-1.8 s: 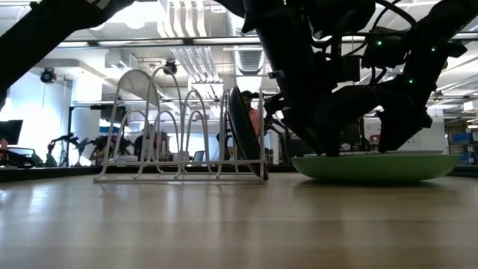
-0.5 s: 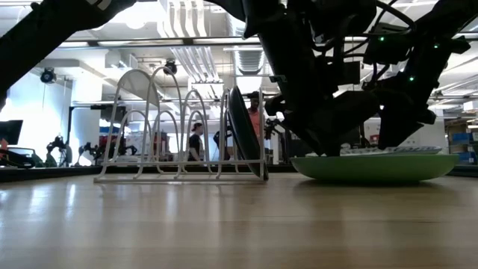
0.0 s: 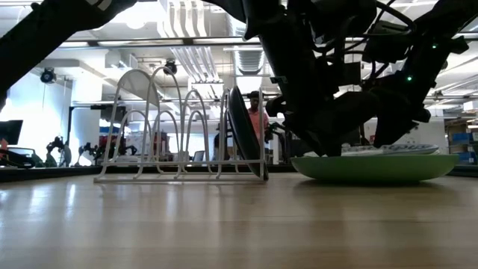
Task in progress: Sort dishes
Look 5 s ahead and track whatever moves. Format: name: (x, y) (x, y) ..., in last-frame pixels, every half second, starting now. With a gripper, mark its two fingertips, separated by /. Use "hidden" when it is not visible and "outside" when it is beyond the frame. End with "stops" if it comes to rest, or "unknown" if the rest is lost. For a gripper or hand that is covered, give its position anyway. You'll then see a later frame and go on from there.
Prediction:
floral patterned plate: (370, 153) (368, 151) (363, 148) (366, 150) (374, 151) (382, 149) (390, 146) (394, 145) (397, 146) stops
robot's right gripper: (375, 147)/(382, 148) (373, 143)/(379, 145) (364, 133)/(370, 135) (375, 137)/(381, 140) (396, 141)/(402, 144) (403, 139)/(409, 144) (408, 122)/(415, 129) (429, 128)/(436, 133) (429, 131)/(439, 137) (428, 131)/(439, 137) (431, 137)/(442, 142)

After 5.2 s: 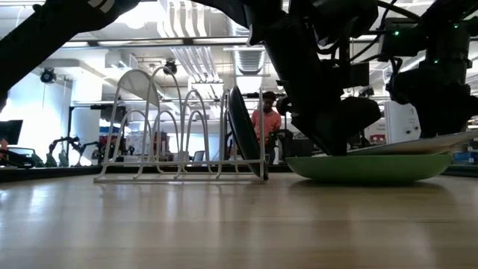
floral patterned plate: (401, 146) (403, 145) (402, 137) (394, 129) (398, 125) (398, 122) (397, 120) (396, 119) (389, 113) (371, 99) (371, 95)
yellow speckled plate: (379, 154) (379, 154) (382, 153) (385, 150) (375, 158) (372, 158) stops
robot's left gripper: (332, 153)/(344, 160) (335, 152)/(347, 159) (331, 154)/(342, 161) (339, 143)/(351, 148) (357, 96)/(369, 97) (347, 71)/(358, 69) (330, 73)/(335, 65) (327, 97)/(334, 87) (341, 99)/(348, 86) (346, 94)/(353, 83) (349, 89)/(350, 87)
robot's right gripper: (428, 141)/(444, 147) (430, 144)/(442, 149) (426, 123)/(429, 126) (418, 109)/(418, 109) (418, 105)/(418, 105) (416, 101)/(416, 101) (417, 99)/(417, 99) (413, 97)/(413, 97) (406, 92)/(406, 92) (392, 82)/(392, 82) (387, 78)/(387, 78)

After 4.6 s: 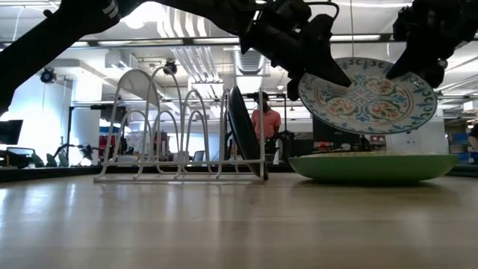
floral patterned plate: (367, 96) (372, 95) (370, 87) (345, 60) (297, 26) (253, 23) (231, 28) (223, 38) (218, 44) (214, 52) (209, 73)
robot's left gripper: (347, 93)/(353, 84) (351, 88)/(352, 86) (355, 81)/(356, 79) (330, 55)/(331, 53) (285, 4)/(286, 3) outside (223, 10)/(224, 11) (212, 22)/(213, 22) (212, 27)/(213, 27) (207, 38)/(209, 38) (202, 55)/(203, 55)
robot's right gripper: (388, 79)/(388, 79) (387, 78)/(387, 79) (385, 70)/(385, 80) (398, 25)/(396, 41) (403, 18)/(401, 34) (398, 29)/(397, 43) (393, 29)/(392, 43) (389, 36)/(388, 50) (389, 36)/(388, 50) (389, 36)/(388, 50) (388, 43)/(388, 56)

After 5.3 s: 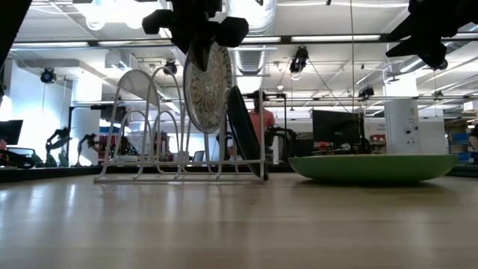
floral patterned plate: (208, 86) (210, 97) (208, 101) (204, 109) (202, 116) (201, 122) (202, 125) (203, 129) (204, 129) (209, 130) (211, 131)
robot's left gripper: (201, 68)/(203, 68) (204, 78)/(206, 79) (201, 82)/(203, 83) (196, 91)/(198, 91) (193, 101)/(195, 102) (192, 104)/(195, 105) (192, 104)/(196, 105) (192, 104)/(197, 105) (188, 99)/(201, 101) (194, 90)/(209, 92) (194, 84)/(208, 86)

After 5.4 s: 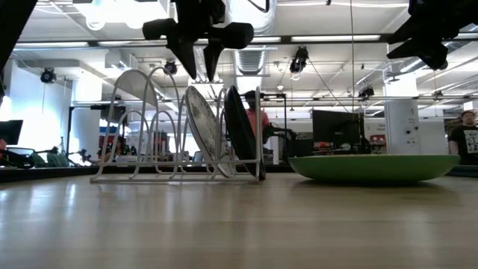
robot's left gripper: (195, 78)/(210, 80) (202, 68)/(215, 69) (281, 24)/(295, 22) (338, 56)/(345, 55) (349, 118)/(349, 118) (348, 141)/(348, 141) (353, 156)/(353, 156) (360, 165)/(360, 165) (359, 163)/(359, 163) (366, 159)/(366, 159) (366, 159)/(366, 159)
robot's right gripper: (387, 45)/(387, 57) (391, 59)/(392, 71) (392, 88)/(397, 99) (399, 121)/(408, 130) (405, 139)/(416, 147) (404, 143)/(415, 152) (401, 148)/(411, 157) (402, 152)/(412, 159) (404, 154)/(410, 159) (404, 156)/(409, 160) (400, 154)/(400, 154)

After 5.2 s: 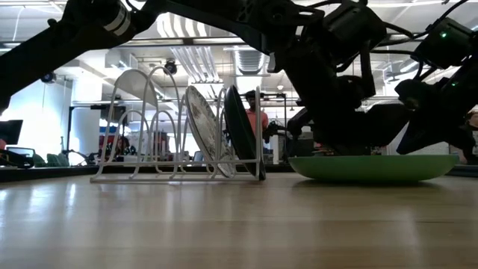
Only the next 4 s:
yellow speckled plate: hidden hidden hidden hidden hidden (366, 157) (359, 149) (360, 146) (361, 144)
large light green plate: (373, 169) (373, 169) (373, 169) (372, 169) (372, 169) (367, 169) (360, 169) stops
robot's left gripper: (360, 164)/(360, 164) (352, 169)/(352, 169) (349, 173)/(349, 173) (355, 170)/(355, 170) (360, 170)/(360, 170) (364, 160)/(364, 160) (373, 133)/(373, 133) (375, 120)/(375, 120) (373, 103)/(373, 103)
robot's right gripper: (400, 154)/(400, 154) (399, 153)/(400, 154) (396, 155)/(403, 160) (390, 151)/(397, 156) (394, 162)/(398, 164) (384, 148)/(384, 148) (376, 134)/(376, 134) (375, 128)/(375, 128) (375, 124)/(375, 124)

